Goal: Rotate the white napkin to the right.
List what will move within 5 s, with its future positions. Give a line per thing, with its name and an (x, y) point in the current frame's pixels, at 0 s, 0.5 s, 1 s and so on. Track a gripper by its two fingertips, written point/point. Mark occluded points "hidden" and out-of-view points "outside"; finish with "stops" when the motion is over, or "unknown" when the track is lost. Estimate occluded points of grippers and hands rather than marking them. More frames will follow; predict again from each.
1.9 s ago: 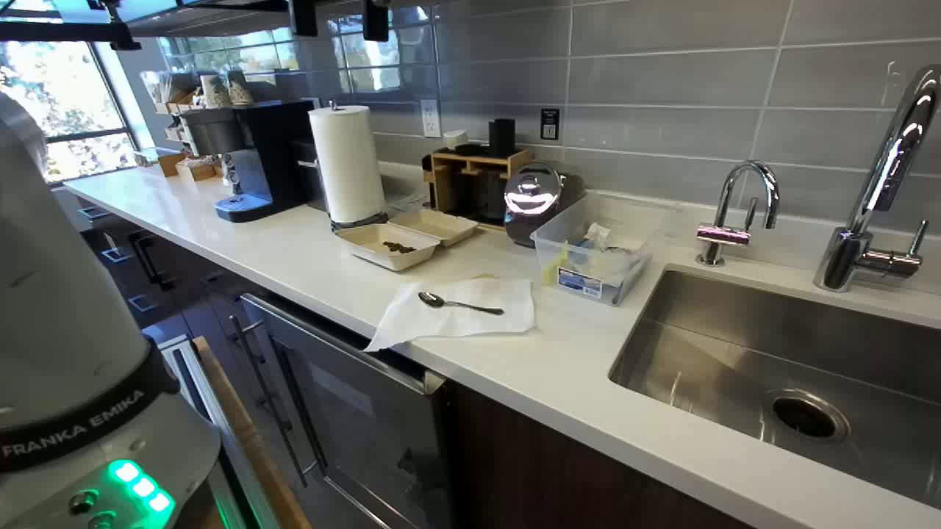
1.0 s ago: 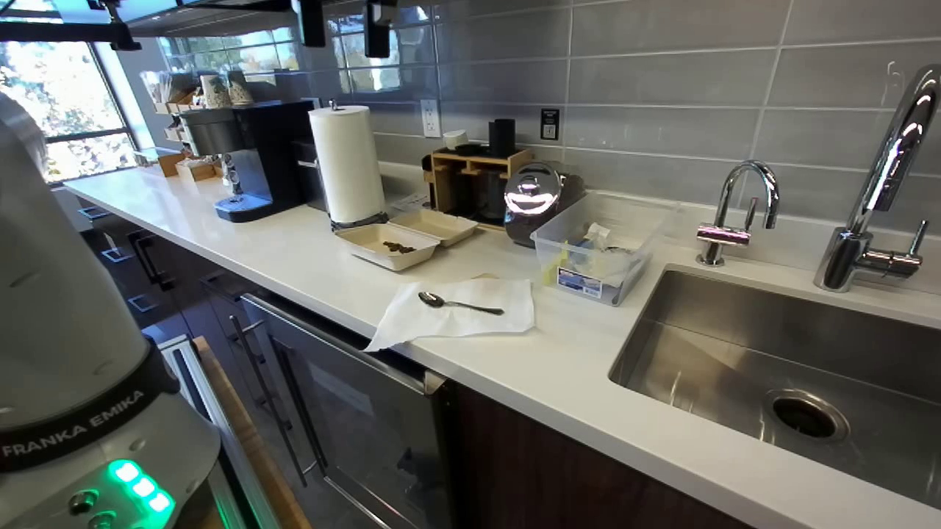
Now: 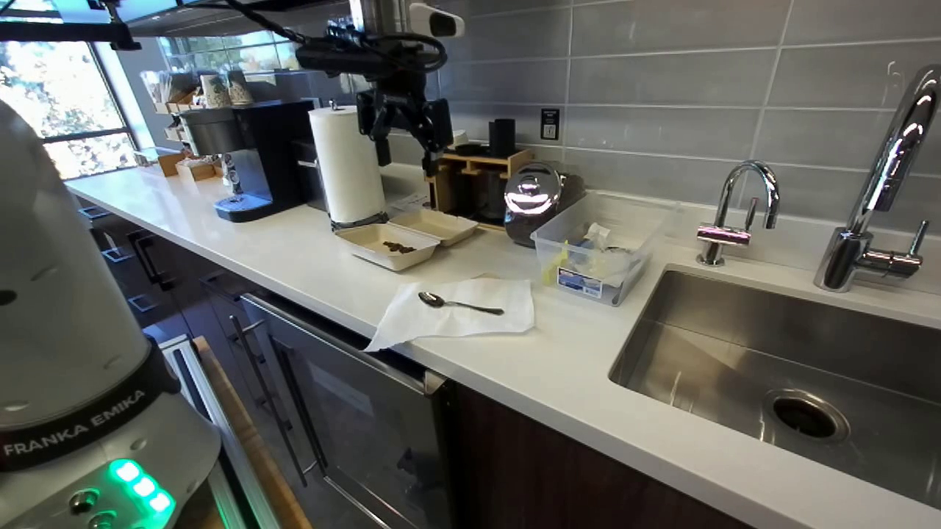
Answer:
gripper: (432, 175)/(388, 166) (461, 218)/(417, 214) (464, 223)/(420, 219) (469, 225)/(425, 221) (481, 252)/(441, 246) (491, 271)/(451, 266) (502, 282)/(462, 279) (502, 289)/(462, 287) (502, 290)/(464, 283) (499, 292)/(469, 277) (500, 280)/(469, 265)

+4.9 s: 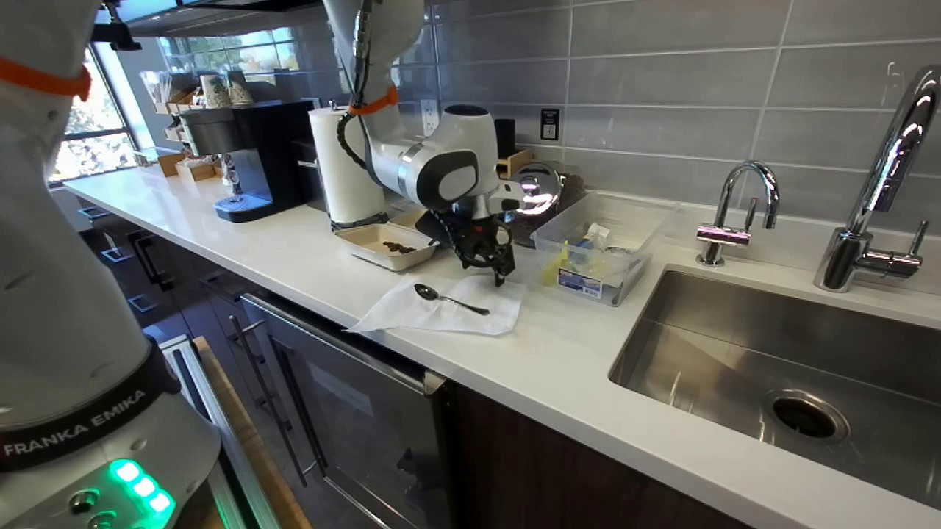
gripper: (499, 283)/(468, 267) (512, 274)/(475, 266) (496, 280)/(457, 276) (497, 282)/(459, 278) (493, 294)/(455, 289) (493, 298)/(456, 291) (487, 305)/(455, 290) (485, 310)/(463, 287) (482, 319)/(469, 293) (482, 319)/(471, 292) (476, 317)/(479, 289)

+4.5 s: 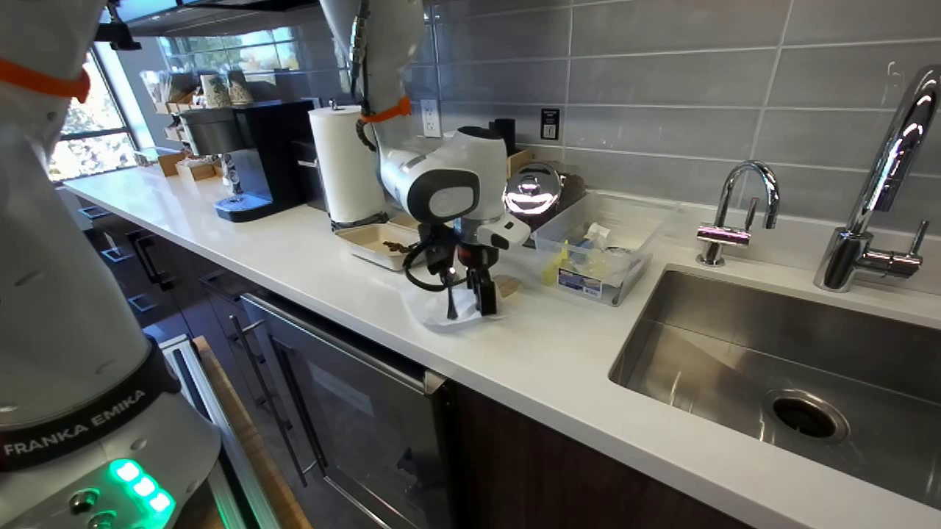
gripper: (482, 319)/(472, 292) (476, 317)/(480, 289) (461, 315)/(480, 290) (454, 307)/(480, 285) (453, 287)/(477, 263) (445, 271)/(455, 246) (442, 264)/(444, 240) (465, 260)/(451, 240) (464, 263)/(437, 248) (472, 273)/(436, 266) (473, 278)/(435, 275)

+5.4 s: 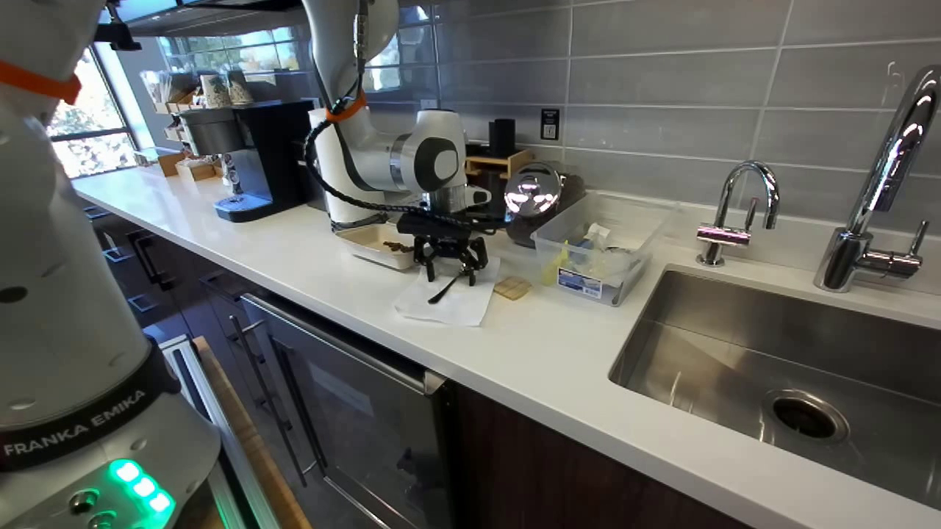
gripper: (472, 283)/(434, 280) (474, 285)/(436, 281) (481, 294)/(443, 290) (480, 296)/(445, 289) (482, 294)/(451, 284) (481, 283)/(451, 274) (483, 270)/(453, 263) (471, 267)/(447, 260) (476, 273)/(454, 261) (485, 293)/(465, 277) (484, 292)/(462, 276)

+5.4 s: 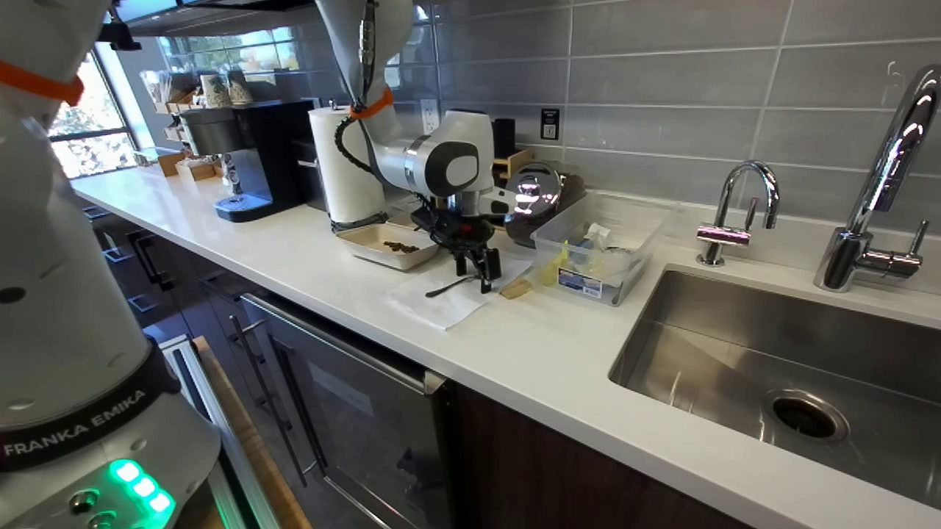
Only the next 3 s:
white napkin: (459, 288) (463, 280) (465, 273) stops
metal spoon: (465, 279) (468, 271) (470, 264) stops
gripper: (486, 291)/(462, 275) (490, 283)/(466, 268) (491, 273)/(467, 260) (496, 270)/(471, 258) (490, 264)/(464, 252) (472, 246)/(444, 236) (460, 193)/(428, 193)

